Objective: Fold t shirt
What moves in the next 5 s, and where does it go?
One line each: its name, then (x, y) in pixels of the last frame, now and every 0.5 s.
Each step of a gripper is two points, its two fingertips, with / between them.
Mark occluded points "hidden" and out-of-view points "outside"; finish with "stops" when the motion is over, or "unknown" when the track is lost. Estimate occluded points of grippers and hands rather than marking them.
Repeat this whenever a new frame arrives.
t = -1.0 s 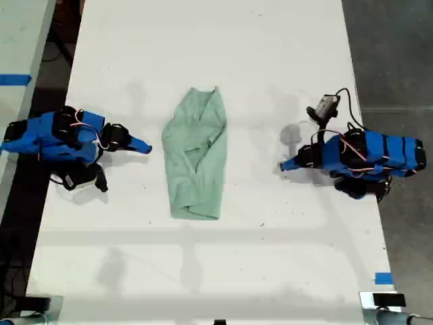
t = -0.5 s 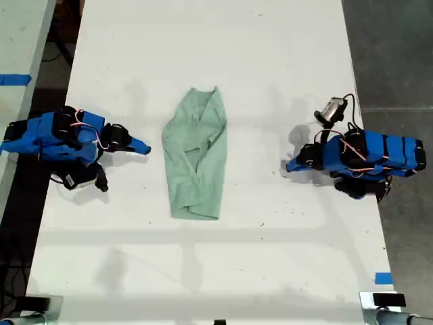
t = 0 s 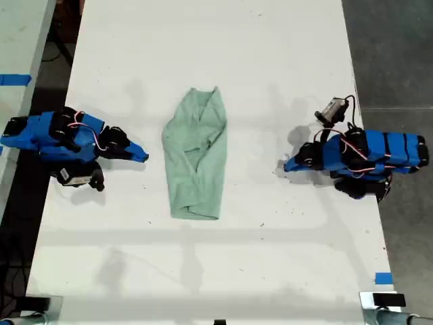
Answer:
green t-shirt: (196, 154) (196, 154) (196, 154) (196, 154) (196, 153) (193, 159) (190, 152) (186, 142) stops
robot's left gripper: (146, 158)/(146, 158) (164, 200)/(172, 201) (175, 214)/(185, 217) (175, 213)/(183, 216) (178, 211)/(188, 214) (183, 216)/(183, 216) (187, 198)/(187, 198) (173, 120)/(173, 120) (168, 111)/(181, 109) (138, 85)/(139, 84) (143, 163)/(144, 163)
robot's right gripper: (288, 167)/(288, 168) (230, 199)/(243, 196) (212, 209)/(225, 205) (214, 210)/(225, 207) (216, 208)/(220, 207) (215, 209)/(217, 209) (199, 187)/(200, 187) (206, 121)/(207, 121) (221, 112)/(230, 113) (266, 111)/(268, 112) (289, 173)/(290, 173)

